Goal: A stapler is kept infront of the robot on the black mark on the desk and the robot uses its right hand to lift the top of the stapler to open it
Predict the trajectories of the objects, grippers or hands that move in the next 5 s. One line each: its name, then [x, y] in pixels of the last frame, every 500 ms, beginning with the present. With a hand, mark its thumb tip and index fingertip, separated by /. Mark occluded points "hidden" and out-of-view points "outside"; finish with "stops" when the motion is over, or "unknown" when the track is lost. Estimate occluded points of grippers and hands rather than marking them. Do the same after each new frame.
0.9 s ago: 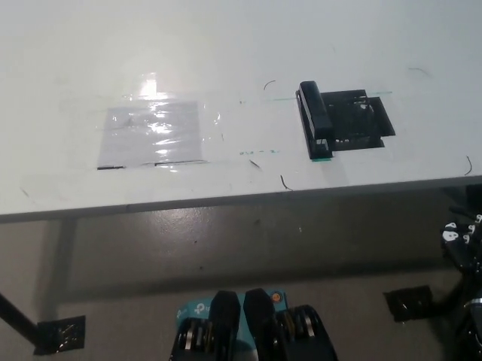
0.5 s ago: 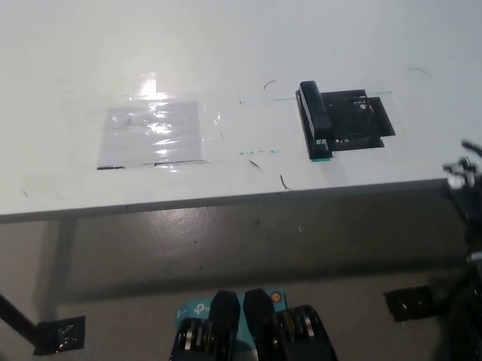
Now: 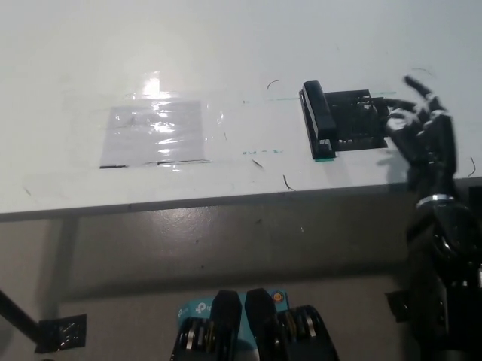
black stapler: [315, 120] [315, 120] [315, 120] [315, 120] [315, 120] [316, 118] [316, 99] [311, 92] [308, 89] [312, 85] [317, 105]
right black robot hand: [392, 123]/[407, 78] [346, 157]/[367, 145] [347, 156]/[359, 150] [327, 148]/[336, 143] [318, 136]/[327, 135] [318, 113]/[328, 110] [320, 56]/[329, 51] [310, 45]/[318, 37] [311, 44]/[313, 33] [309, 27]/[319, 18] [334, 94]/[340, 79]

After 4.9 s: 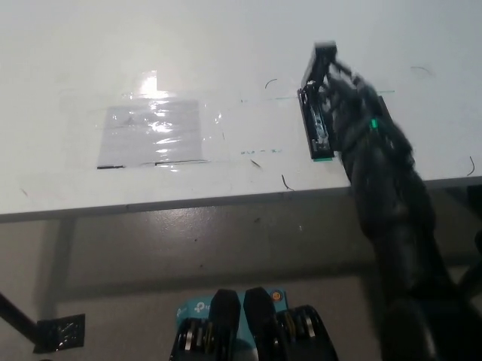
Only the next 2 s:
black stapler: [317, 102] [315, 120] stops
right black robot hand: [331, 80]/[334, 62] [343, 152]/[364, 144] [342, 159]/[358, 151] [423, 187]/[427, 165] [460, 240]/[458, 222]

